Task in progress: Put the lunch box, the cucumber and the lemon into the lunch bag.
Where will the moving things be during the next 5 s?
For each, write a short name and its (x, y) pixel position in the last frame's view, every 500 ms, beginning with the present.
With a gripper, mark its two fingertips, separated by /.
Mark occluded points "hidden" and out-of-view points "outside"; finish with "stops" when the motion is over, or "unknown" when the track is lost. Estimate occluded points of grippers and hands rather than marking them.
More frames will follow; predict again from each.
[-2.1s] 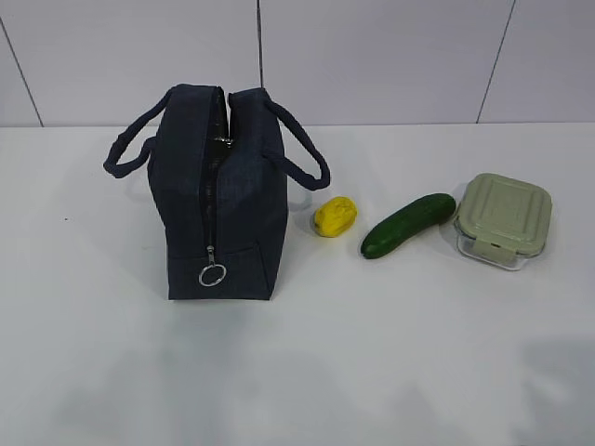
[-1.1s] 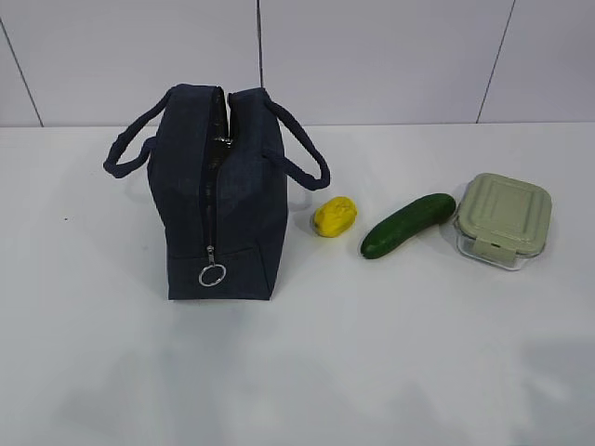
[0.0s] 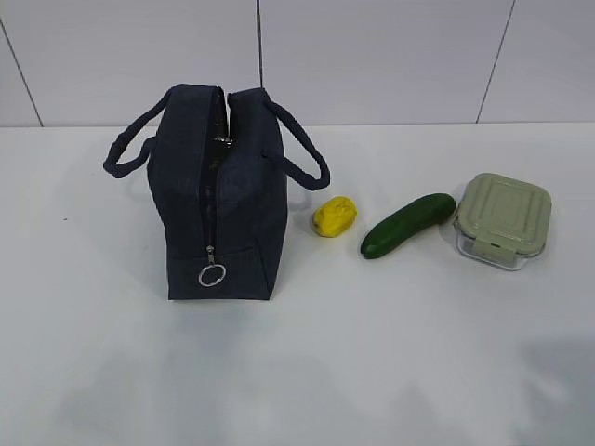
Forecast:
robot's right gripper: outside outside outside outside outside outside outside (504, 59)/(542, 96) (528, 53)/(542, 98) (563, 55)/(569, 103) (563, 110)/(572, 152)

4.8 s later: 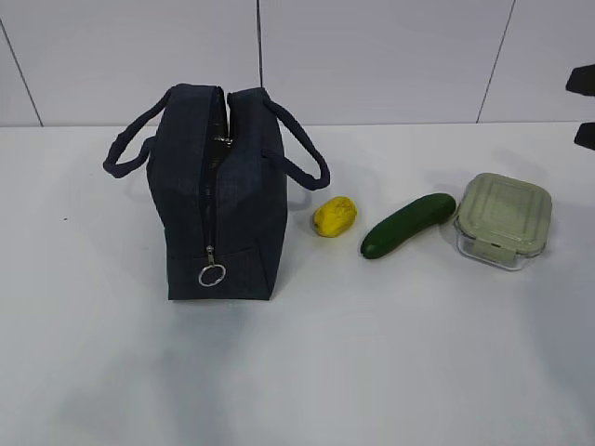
robot's right gripper: (564, 82)/(571, 127) (571, 153)/(582, 193) (584, 174)/(593, 213) (579, 186)/(588, 224) (578, 181)/(586, 219) (570, 194)/(577, 228) (566, 197)/(574, 230) (546, 197)/(556, 228) (540, 210)/(549, 242) (541, 207)/(549, 239) (537, 206)/(545, 240)

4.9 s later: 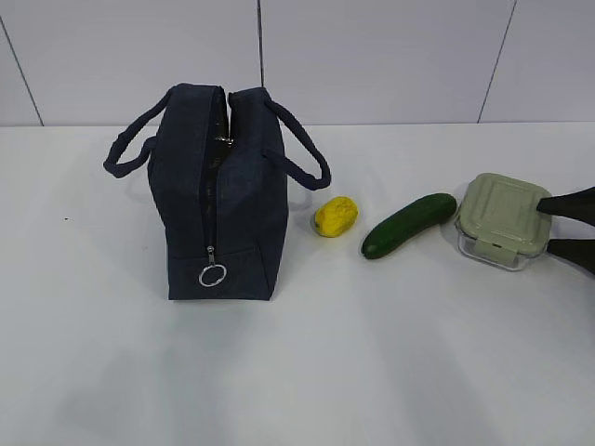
robot's right gripper: (539, 206)/(547, 241) (519, 202)/(527, 236) (520, 202)/(527, 234) (520, 201)/(527, 235) (520, 206)/(526, 235) (519, 208)/(526, 237) (520, 211)/(526, 235) stops

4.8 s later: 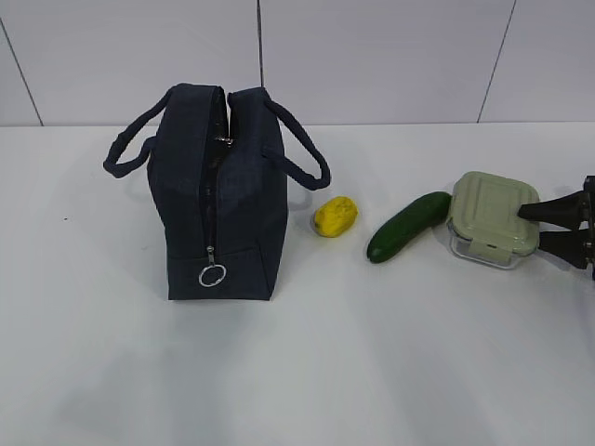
lunch box with green lid: (493, 219) (493, 219) (493, 219) (493, 219) (495, 218) (498, 214) (503, 203) (511, 182) (517, 166) (514, 163) (500, 163)
robot's right gripper: (520, 212)/(525, 234) (520, 212)/(525, 234) (521, 213)/(525, 234) (521, 213)/(525, 234) (522, 212)/(527, 233) (523, 212)/(528, 233) (531, 193)/(536, 216) (539, 171)/(544, 194) (546, 155)/(550, 179) (547, 152)/(551, 177) (520, 153)/(525, 177)

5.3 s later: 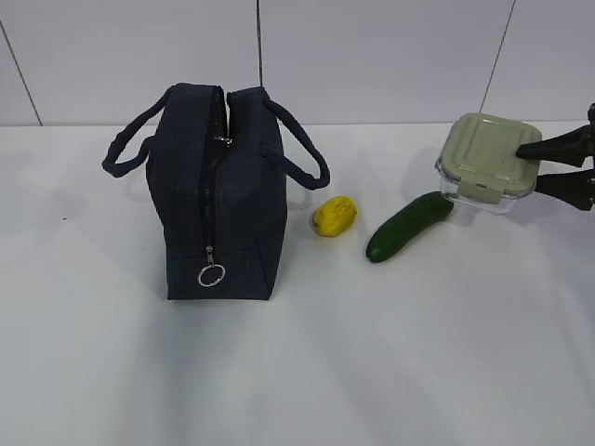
navy lunch bag: (219, 192) (219, 192) (219, 192) (219, 192) (219, 192) (219, 192) (220, 192) (226, 192) (238, 194) (247, 195) (249, 196)
lunch box with green lid: (488, 163) (485, 148) (467, 141) (442, 143) (441, 144) (441, 144) (441, 143) (424, 124) (387, 83) (340, 50) (317, 73)
robot's left gripper: outside (8, 118)/(39, 103) (55, 103)/(88, 82) (132, 119)/(165, 102) (152, 138)/(183, 122) (162, 161)/(192, 145) (183, 152)/(188, 149) (190, 148)/(191, 148) (210, 150)/(210, 150) (224, 152)/(225, 151) (228, 148)/(229, 148)
robot's right gripper: (516, 152)/(520, 176) (524, 128)/(527, 153) (488, 130)/(492, 155) (467, 133)/(472, 158) (467, 133)/(472, 158) (467, 133)/(472, 158) (467, 133)/(472, 158) (474, 109)/(477, 136) (428, 78)/(432, 106) (370, 30)/(375, 61) (329, 59)/(336, 88)

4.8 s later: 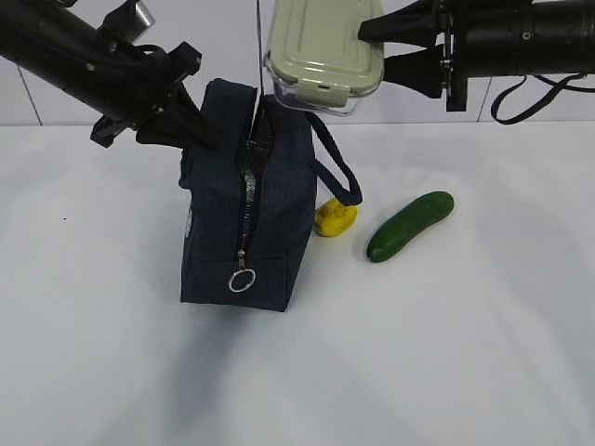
navy lunch bag: (249, 195) (250, 197) (250, 198) (243, 198) (223, 199) (205, 204) (207, 206) (213, 211) (218, 218) (223, 225) (205, 224)
lunch box with green lid: (324, 52) (308, 95) (292, 138) (289, 156) (261, 157) (233, 189) (225, 200) (226, 209) (228, 222) (230, 235) (212, 228)
robot's left gripper: (228, 149)/(228, 148) (231, 145)/(232, 145) (231, 146)/(232, 145) (235, 143)/(236, 142) (236, 146)/(237, 145) (237, 147)/(238, 146) (247, 138)/(248, 138) (259, 128)/(260, 127) (259, 134)/(259, 133) (235, 163)/(236, 162) (190, 157)/(191, 156)
robot's right gripper: (353, 35)/(359, 65) (320, 88)/(327, 115) (317, 125)/(325, 149) (309, 144)/(320, 164) (270, 150)/(285, 167) (236, 176)/(253, 188) (232, 179)/(248, 189) (224, 179)/(239, 187) (210, 181)/(220, 186) (235, 188)/(246, 190) (280, 140)/(296, 141)

